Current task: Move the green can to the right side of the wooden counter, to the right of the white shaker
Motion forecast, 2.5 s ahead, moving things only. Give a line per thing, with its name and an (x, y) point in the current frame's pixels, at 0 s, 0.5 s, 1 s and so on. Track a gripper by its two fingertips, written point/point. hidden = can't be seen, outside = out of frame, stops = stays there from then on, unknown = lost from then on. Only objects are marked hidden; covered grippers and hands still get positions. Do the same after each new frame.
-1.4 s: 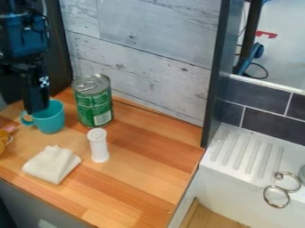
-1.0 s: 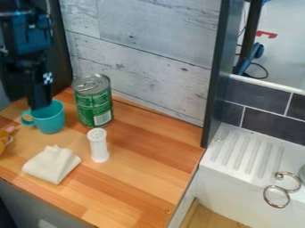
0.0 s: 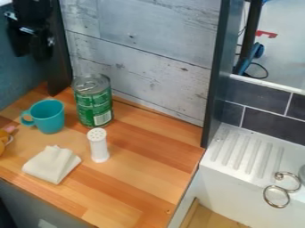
green can: (93, 101) (93, 101) (93, 101) (110, 109) (136, 123) (158, 135)
black robot gripper: (20, 55)/(43, 61) (35, 69)/(56, 73) (49, 84)/(69, 86) (71, 93)/(92, 95) (98, 98)/(121, 103) (120, 102)/(144, 109)

